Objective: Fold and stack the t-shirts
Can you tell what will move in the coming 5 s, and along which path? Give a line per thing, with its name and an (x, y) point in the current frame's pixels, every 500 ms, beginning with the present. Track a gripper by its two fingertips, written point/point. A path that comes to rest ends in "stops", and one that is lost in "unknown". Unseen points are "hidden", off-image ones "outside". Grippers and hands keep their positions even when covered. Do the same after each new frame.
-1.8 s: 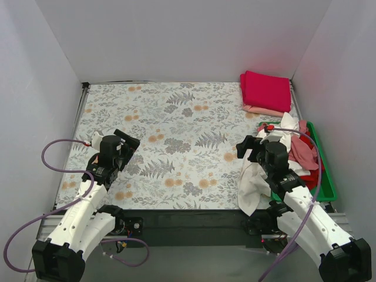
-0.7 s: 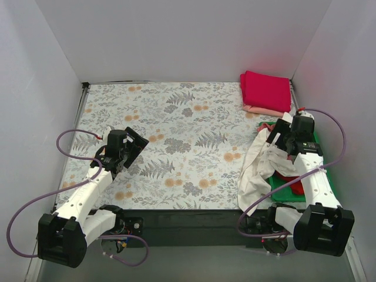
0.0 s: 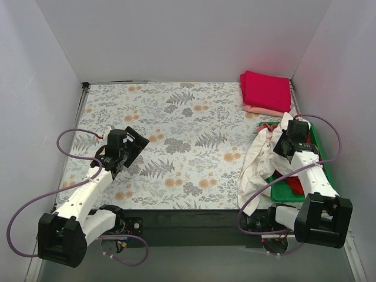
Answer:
white Coca-Cola t-shirt: (267, 162) (263, 157) (264, 118) (210, 105) (184, 130) (183, 139) (183, 139) (184, 126) (178, 118) (170, 115) (167, 107)
robot's left gripper: (136, 156)/(148, 140) (135, 155)/(148, 139) (136, 152)/(147, 137) (137, 153)/(148, 137) (138, 157)/(150, 141) (155, 177)/(169, 165) (164, 167)/(165, 167) (164, 151)/(165, 151) (132, 80)/(132, 79) (118, 38)/(119, 37) (116, 30)/(117, 29)
robot's right gripper: (279, 150)/(279, 150) (278, 127)/(278, 127) (280, 69)/(280, 69) (214, 45)/(214, 45) (211, 103)/(216, 103) (226, 132)/(239, 132) (218, 143)/(228, 143) (218, 139)/(218, 139) (241, 77)/(241, 77) (240, 48)/(240, 48) (226, 43)/(226, 43)

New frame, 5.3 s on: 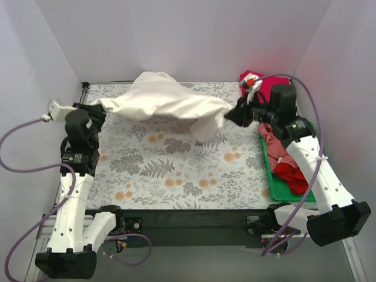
white Coca-Cola t-shirt: (166, 103) (161, 130) (160, 136) (160, 136) (160, 136) (160, 136) (160, 136) (160, 134) (164, 137) stops
robot's left gripper: (97, 109)/(100, 105) (94, 141)/(98, 119) (126, 163)/(135, 145) (129, 167)/(137, 150) (128, 167)/(137, 149) (128, 166)/(137, 149) (128, 167)/(137, 150) (128, 167)/(137, 150) (127, 168)/(136, 150) stops
robot's right gripper: (223, 117)/(226, 115) (224, 145)/(241, 139) (225, 163)/(237, 163) (227, 166)/(227, 166) (235, 144)/(235, 144) (227, 173)/(233, 172) (221, 173)/(228, 171) (240, 145)/(240, 145) (242, 164)/(263, 164) (195, 148)/(211, 141) (185, 160)/(200, 152)

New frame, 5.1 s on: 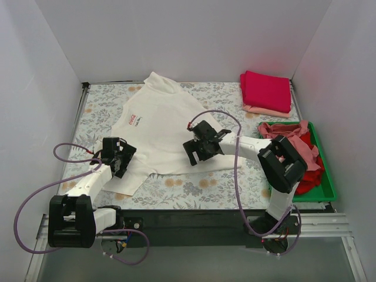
white Coca-Cola t-shirt: (164, 137) (166, 139) (167, 140) (167, 140) (167, 140) (169, 143) (170, 147) (171, 145) (173, 130) (173, 122) (173, 122)
robot's left gripper: (125, 169)/(134, 151) (125, 169)/(134, 151) (125, 170)/(133, 152) (124, 171)/(133, 152) (124, 171)/(133, 152) (124, 171)/(133, 153) (123, 171)/(132, 153) (124, 152)/(133, 133) (130, 149)/(140, 133) (135, 128)/(145, 113) (124, 141)/(135, 124)
robot's right gripper: (192, 163)/(208, 156) (232, 185)/(252, 185) (221, 156)/(240, 158) (220, 155)/(231, 156) (234, 161)/(234, 161) (235, 187)/(235, 187) (226, 186)/(240, 186) (224, 164)/(243, 166) (222, 140)/(237, 142) (225, 114)/(240, 116) (238, 111)/(255, 115)

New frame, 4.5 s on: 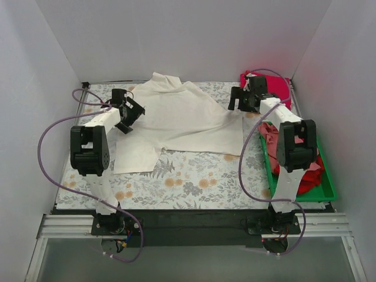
white Coca-Cola t-shirt: (173, 122) (173, 122) (173, 122) (173, 122) (173, 122) (173, 122) (173, 122) (168, 123) (151, 127) (134, 131) (151, 151)
robot's left gripper: (132, 129)/(143, 114) (123, 173)/(132, 153) (127, 175)/(134, 160) (132, 161)/(132, 159) (130, 163)/(131, 162) (129, 165)/(130, 164) (129, 165)/(130, 164) (125, 151)/(125, 150) (85, 96)/(85, 95) outside (43, 34)/(44, 33)
robot's right gripper: (229, 108)/(246, 109) (240, 136)/(256, 143) (239, 138)/(254, 144) (241, 138)/(256, 144) (235, 149)/(250, 154) (234, 152)/(247, 157) (235, 150)/(238, 151) (242, 141)/(242, 141) (261, 102)/(261, 102) (277, 102)/(277, 102) (256, 85)/(256, 85)

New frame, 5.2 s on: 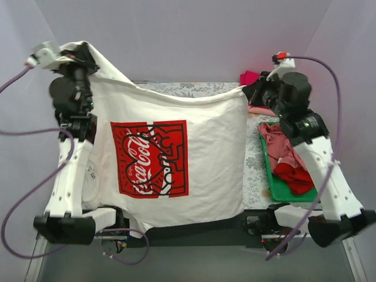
white Coca-Cola t-shirt: (160, 153) (172, 152) (174, 152) (174, 153) (174, 155) (174, 159) stops
robot's left gripper: (84, 42)/(85, 41) (141, 95)/(141, 95) (141, 91)/(142, 90) (133, 94)/(134, 93) (128, 116)/(129, 115) (126, 131)/(127, 130) (122, 160)/(132, 146) (127, 145)/(140, 129) (129, 152)/(139, 136) stops
robot's right gripper: (244, 88)/(244, 88) (230, 106)/(230, 106) (233, 100)/(233, 100) (237, 101)/(237, 101) (240, 107)/(240, 107) (241, 109)/(241, 109) (240, 123)/(247, 123) (201, 137)/(213, 131) (152, 164)/(155, 158) (143, 160)/(147, 154) (146, 156)/(146, 156)

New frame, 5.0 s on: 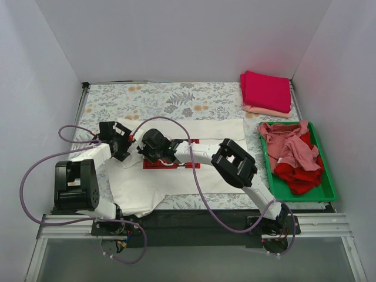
white Coca-Cola t-shirt: (174, 160) (174, 161) (174, 162) (173, 161) (170, 144) (167, 133) (167, 130) stops
robot's left gripper: (128, 153)/(138, 137) (127, 154)/(136, 138) (124, 151)/(134, 134) (127, 144)/(138, 129) (129, 124)/(139, 110) (129, 111)/(139, 97) (129, 147)/(141, 131) (131, 175)/(141, 156) (127, 189)/(135, 173) (128, 181)/(128, 179) (126, 173)/(126, 172)
robot's right gripper: (146, 156)/(146, 156) (154, 161)/(157, 157) (174, 149)/(189, 138) (212, 133)/(228, 132) (209, 110)/(224, 109) (212, 100)/(227, 98) (213, 119)/(229, 116) (215, 136)/(231, 133) (217, 139)/(234, 136) (218, 139)/(234, 135) (221, 155)/(237, 153)

